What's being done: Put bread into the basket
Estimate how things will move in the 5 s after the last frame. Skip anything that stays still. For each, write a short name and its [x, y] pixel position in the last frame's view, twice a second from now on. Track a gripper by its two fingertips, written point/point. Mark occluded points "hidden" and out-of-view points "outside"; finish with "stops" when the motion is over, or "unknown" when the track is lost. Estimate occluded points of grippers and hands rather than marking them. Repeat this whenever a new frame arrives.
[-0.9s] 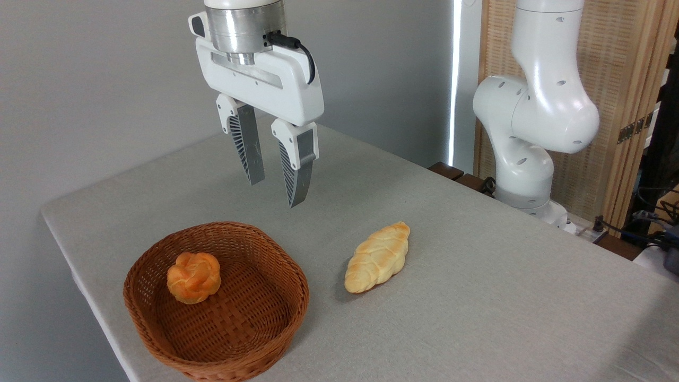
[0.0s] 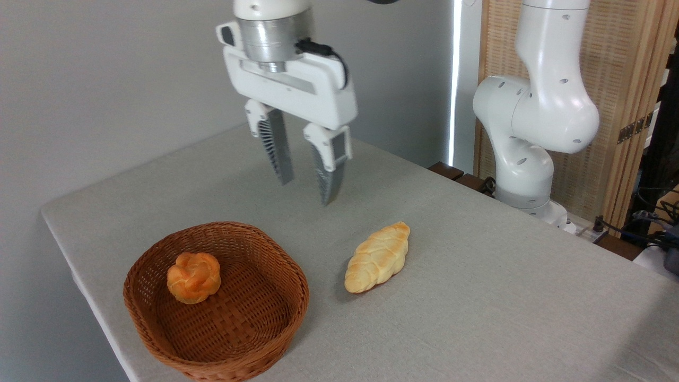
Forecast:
long pale yellow bread: [378, 257] [378, 257] [378, 257] [378, 257] [376, 258] [375, 258] [375, 259] [375, 259] [371, 258] [348, 246] [296, 240]
robot gripper: [287, 183]/[329, 204] [354, 193]/[396, 212] [376, 205]/[415, 224] [383, 218]/[422, 236] [378, 225]/[417, 244] [373, 233]/[411, 253] [372, 239]/[405, 256] [375, 240]/[401, 253] [373, 238]/[395, 250] [353, 226]/[374, 237] [304, 217]/[327, 228]

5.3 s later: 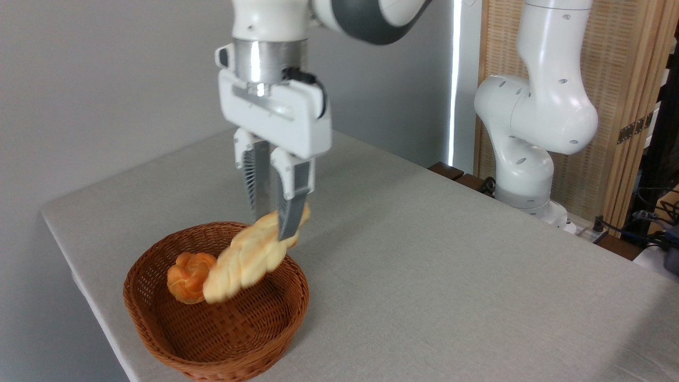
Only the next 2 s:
long pale yellow bread: [255, 254] [261, 262] [268, 270] [275, 278] [275, 278]
robot gripper: [262, 226]/[286, 240] [247, 226]/[275, 243] [232, 227]/[263, 247] [217, 227]/[251, 250] [237, 204]/[274, 226]

